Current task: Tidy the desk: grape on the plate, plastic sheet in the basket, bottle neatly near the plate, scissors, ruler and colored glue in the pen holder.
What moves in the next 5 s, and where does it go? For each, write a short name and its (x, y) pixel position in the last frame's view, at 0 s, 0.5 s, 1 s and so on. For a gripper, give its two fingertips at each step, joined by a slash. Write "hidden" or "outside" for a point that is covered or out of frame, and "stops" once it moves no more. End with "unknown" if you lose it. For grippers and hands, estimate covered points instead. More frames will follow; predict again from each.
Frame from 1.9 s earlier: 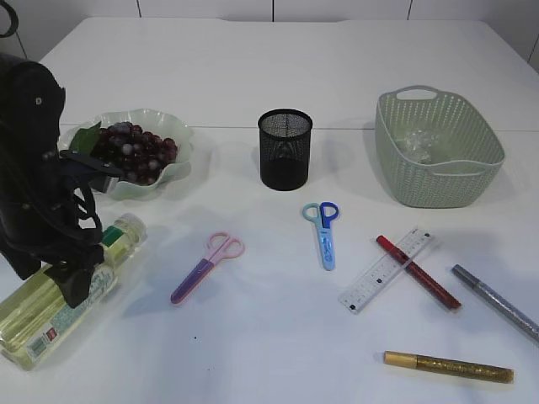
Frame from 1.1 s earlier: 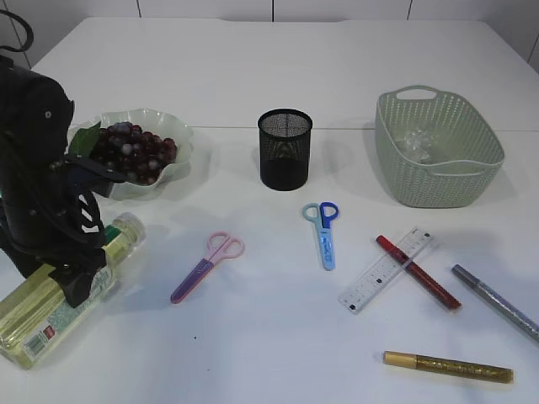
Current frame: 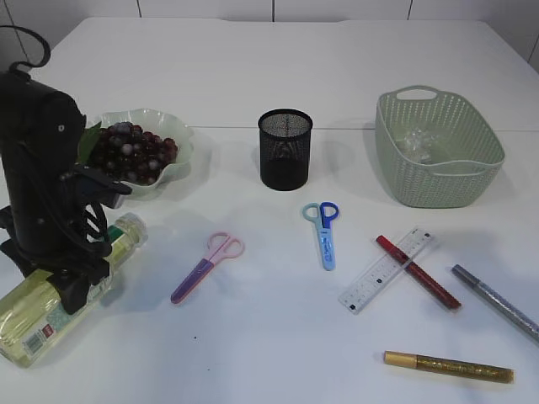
bottle of yellow liquid: (64, 295) (62, 292) (81, 259) (55, 210) (38, 166) (53, 147) (82, 168) (106, 203) (117, 197) stops
robot's left gripper: (42, 281)/(71, 300) (40, 280)/(67, 299) (65, 254)/(95, 269) (35, 198)/(70, 211) (27, 182)/(64, 190) (50, 148)/(84, 151) (82, 183)/(114, 187) (102, 213)/(132, 221) (118, 207)/(147, 215) (112, 201)/(149, 209) (108, 190)/(149, 199)

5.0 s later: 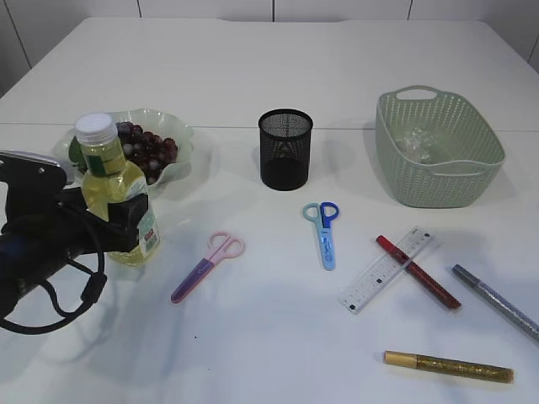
robot's left gripper: (108, 191)/(149, 200) (105, 162)/(149, 172) (88, 120)/(135, 130) (51, 63)/(103, 70) (36, 131)/(83, 139) outside/(43, 234) outside outside outside/(17, 324) outside/(30, 324) outside/(37, 324)
robot's right gripper: outside outside outside outside outside outside (506, 172)/outside (485, 148)/(526, 165) (393, 123)/(435, 129) (350, 147)/(386, 146) (311, 194)/(343, 192)

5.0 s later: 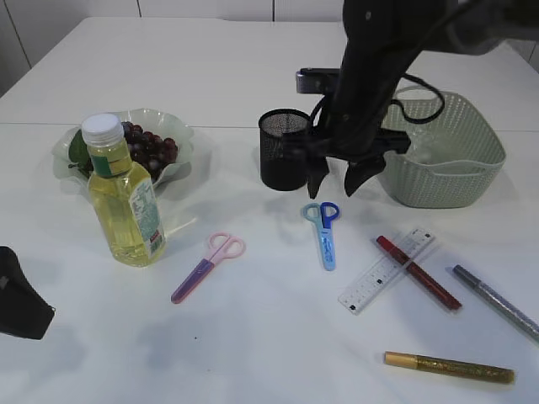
blue scissors: (323, 231) (323, 231) (323, 231) (323, 231) (323, 231) (323, 231) (323, 231) (323, 232) (322, 212) (313, 145) (303, 77)
robot's left gripper: outside/(37, 324) outside/(36, 323) outside/(33, 322) outside/(31, 321) outside/(27, 320) outside/(27, 320) outside/(27, 320) outside/(26, 321) outside/(24, 325) outside/(24, 326) outside/(13, 346)
robot's right gripper: (312, 190)/(345, 188) (308, 215)/(339, 214) (306, 222)/(337, 222) (306, 219)/(337, 218) (306, 222)/(336, 221) (306, 230)/(337, 229) (311, 232)/(331, 232) (314, 232)/(327, 231) (315, 219)/(329, 219) (306, 150)/(318, 155) (301, 63)/(309, 69)

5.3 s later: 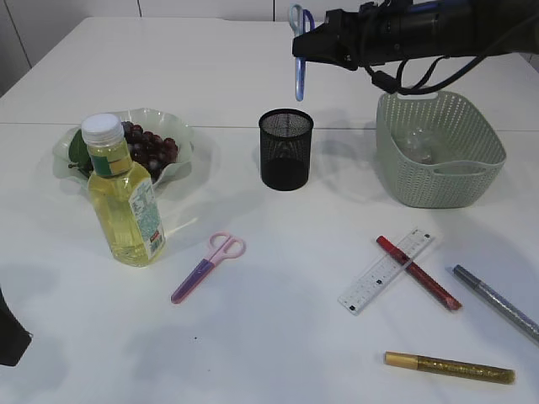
blue scissors: (300, 47) (293, 62) (289, 102) (289, 143) stops
robot's left gripper: outside/(12, 348) outside/(12, 348) outside/(12, 348) outside/(11, 348) outside/(8, 353) outside/(17, 332) outside/(34, 302) (0, 180)/(40, 186) (124, 175)/(159, 189) (165, 218)/(196, 233) (192, 237)/(221, 251)
robot's right gripper: (294, 47)/(302, 51) (288, 61)/(295, 59) (284, 84)/(291, 82) (281, 91)/(292, 86) (316, 67)/(334, 66) (372, 51)/(399, 50) (428, 99)/(461, 93) (481, 177)/(517, 169) (475, 176)/(512, 170) stops

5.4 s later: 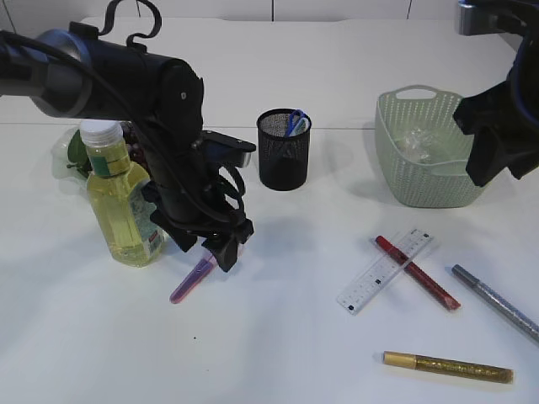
pink and purple scissors: (209, 263) (209, 263) (209, 263) (209, 263) (209, 263) (210, 265) (211, 268) (210, 265) (217, 228) (254, 154) (275, 82)
robot's left gripper: (197, 246)/(231, 263) (201, 254)/(234, 271) (203, 245)/(236, 262) (202, 254)/(235, 271) (203, 258)/(235, 275) (209, 262)/(228, 272) (213, 264)/(222, 269) (211, 262)/(220, 267) (216, 227)/(226, 232) (258, 154)/(268, 156) (278, 82)/(289, 83)

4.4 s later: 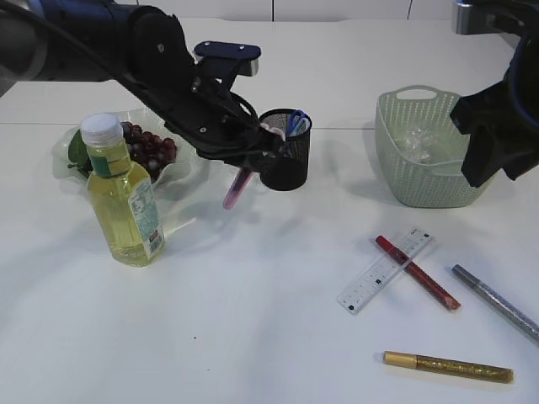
pink and purple scissors: (251, 163) (274, 89) (277, 45) (279, 57) (281, 77) (283, 94) (286, 142) stops
robot's left gripper: (254, 161)/(264, 163) (277, 91)/(288, 92) (282, 46)/(293, 45) (284, 58)/(295, 58) (287, 74)/(297, 75) (288, 83)/(300, 84) (284, 82)/(306, 85) (271, 80)/(293, 83) (158, 112)/(182, 121) (78, 149)/(103, 161) outside/(2, 208)
robot's right gripper: (470, 177)/(505, 171) (470, 177)/(504, 171) (470, 177)/(504, 171) (470, 177)/(504, 171) (470, 177)/(504, 171) (470, 177)/(504, 170) (470, 177)/(504, 170) (469, 176)/(503, 169) (453, 169)/(487, 163) (413, 157)/(449, 166) (429, 171)/(466, 186)

